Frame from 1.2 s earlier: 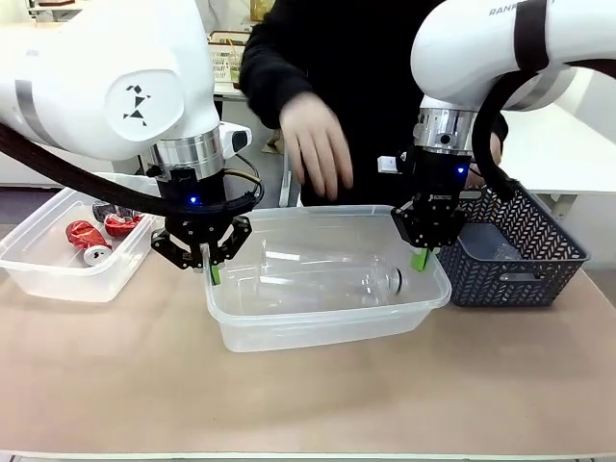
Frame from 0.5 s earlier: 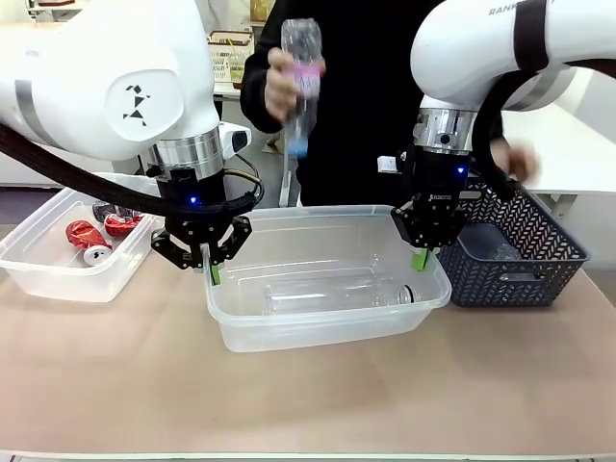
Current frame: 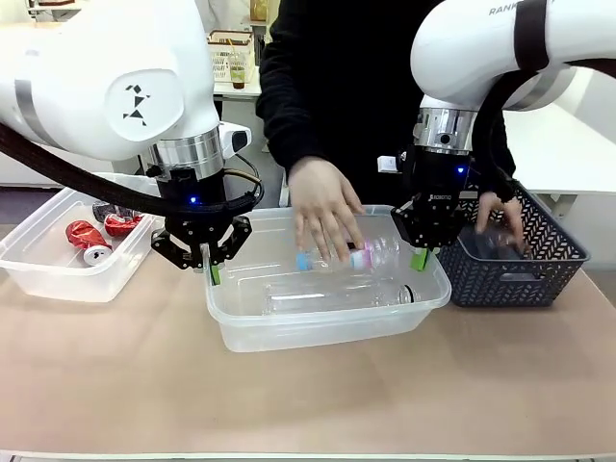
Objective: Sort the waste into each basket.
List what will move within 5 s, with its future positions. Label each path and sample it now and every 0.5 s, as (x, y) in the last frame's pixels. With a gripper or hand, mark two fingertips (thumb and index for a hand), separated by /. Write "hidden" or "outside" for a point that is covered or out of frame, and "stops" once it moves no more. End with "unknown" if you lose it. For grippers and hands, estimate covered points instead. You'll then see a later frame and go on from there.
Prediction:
clear plastic bin: (326, 277) (326, 277) (326, 277) (326, 277) (326, 277) (326, 277) (300, 224) (302, 216) (303, 217) stops
clear bottle with black neck ring: (338, 297) (338, 297) (338, 297) (338, 297) (338, 297) (338, 297) (311, 244) (313, 232) (314, 232) (314, 231) (317, 227)
water bottle with pink label and blue cap: (350, 257) (347, 270) (347, 270) (348, 268) (349, 269) (349, 269) (328, 218) (331, 215) (332, 216) stops
clear plastic cup: (500, 248) (369, 125) (320, 189) (299, 235) (294, 256) (294, 256) (278, 202) (283, 197) (283, 197) (284, 197) (288, 198)
hand on the left: (363, 212)/(362, 248) (368, 106)/(370, 162) (319, 189)/(314, 208) (321, 145)/(314, 167) (283, 141)/(286, 163) (257, 166)/(253, 191) (252, 161)/(253, 200) (245, 159)/(257, 202) (246, 158)/(257, 200) (248, 159)/(258, 200) (254, 163)/(263, 201)
hand on the right: (479, 231)/(521, 247) (372, 121)/(378, 151) (404, 142)/(416, 150) (400, 146)/(412, 153) (378, 148)/(385, 159) (374, 156)/(371, 202) (359, 160)/(358, 197) (366, 158)/(350, 199) (367, 159)/(351, 200) (367, 159)/(352, 200) (371, 162)/(356, 200)
robot's left gripper: (214, 281)/(211, 281) (214, 281)/(211, 281) (214, 281)/(211, 281) (214, 281)/(211, 281) (214, 281)/(211, 281) (214, 281)/(211, 281) (206, 223)/(204, 223) (216, 215)/(214, 215) (215, 213)/(213, 213) (225, 210)/(204, 212) (233, 194)/(202, 198)
robot's right gripper: (422, 268)/(419, 268) (422, 268)/(419, 268) (422, 268)/(419, 268) (422, 268)/(419, 268) (422, 268)/(419, 268) (422, 268)/(419, 268) (391, 219)/(389, 219) (390, 215)/(387, 215) (390, 215)/(388, 215) (399, 211)/(379, 209) (408, 189)/(382, 181)

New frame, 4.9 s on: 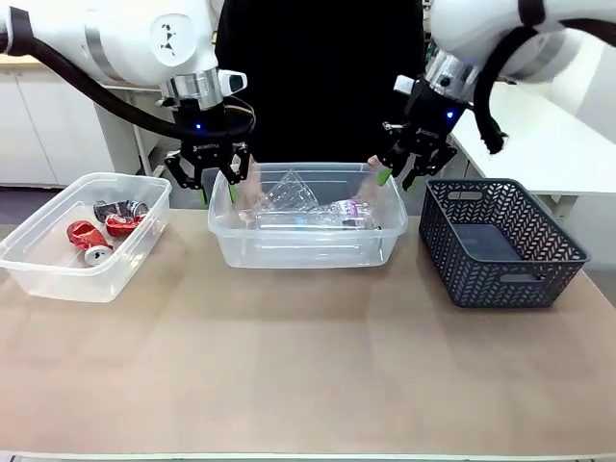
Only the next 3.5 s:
clear plastic bin: (307, 216) (309, 218) (309, 219) (309, 219) (309, 218) (288, 180) (228, 223) (205, 240)
clear bottle with black neck ring: (317, 226) (318, 229) (318, 231) (318, 231) (318, 229) (269, 187) (209, 224) (187, 236)
water bottle with pink label and blue cap: (336, 216) (337, 218) (337, 218) (337, 218) (338, 217) (309, 191) (245, 241) (221, 256)
clear plastic cup: (288, 197) (290, 200) (290, 201) (290, 201) (293, 201) (287, 162) (254, 204) (235, 223)
hand on the left: (253, 163)/(263, 200) (255, 165)/(265, 202) (256, 165)/(266, 203) (256, 166)/(266, 203) (254, 166)/(266, 205) (237, 118)/(237, 153) (247, 160)/(253, 177) (224, 181)/(219, 206)
hand on the right: (371, 162)/(356, 199) (371, 165)/(357, 201) (371, 165)/(357, 202) (370, 165)/(356, 202) (373, 162)/(361, 202) (370, 158)/(358, 216) (299, 173)/(300, 235) (401, 199)/(403, 219)
robot's left gripper: (231, 199)/(205, 203) (238, 184)/(190, 191) (240, 186)/(192, 194) (240, 185)/(192, 193) (238, 139)/(193, 160) (121, 134)/(92, 182) (112, 141)/(86, 190) (111, 139)/(84, 187)
robot's right gripper: (411, 188)/(376, 178) (422, 194)/(381, 182) (422, 196)/(381, 184) (422, 196)/(381, 184) (456, 181)/(423, 139) outside outside outside

